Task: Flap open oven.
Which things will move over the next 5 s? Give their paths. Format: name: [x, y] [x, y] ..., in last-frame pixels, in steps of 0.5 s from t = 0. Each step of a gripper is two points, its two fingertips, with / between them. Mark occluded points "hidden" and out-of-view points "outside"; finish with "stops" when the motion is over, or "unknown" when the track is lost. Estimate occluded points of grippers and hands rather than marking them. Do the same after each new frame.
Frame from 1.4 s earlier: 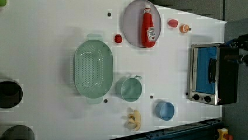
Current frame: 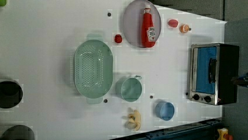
blue oven door: [205, 71] [205, 71] [205, 71] [205, 71] [205, 71] [205, 71] [205, 71] [203, 71] [196, 70] [192, 70] [188, 69]
black robot gripper: [233, 82]/[231, 80] [225, 80]/[224, 78] [223, 79]/[222, 76] [226, 75]/[225, 73] [216, 77]/[215, 75] [213, 74]/[213, 72] [212, 73]/[212, 71] [208, 73]/[208, 70] [195, 71]/[195, 69] [186, 71]/[186, 68] [179, 71]/[179, 68]

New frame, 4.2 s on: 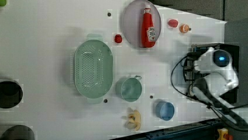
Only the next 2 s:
blue oven door: [194, 70] [190, 70] [187, 69] stops
black robot gripper: [190, 70]/[190, 68] [184, 71]/[184, 68] [177, 71]/[177, 68] [175, 68]/[175, 66] [193, 55]/[193, 53]

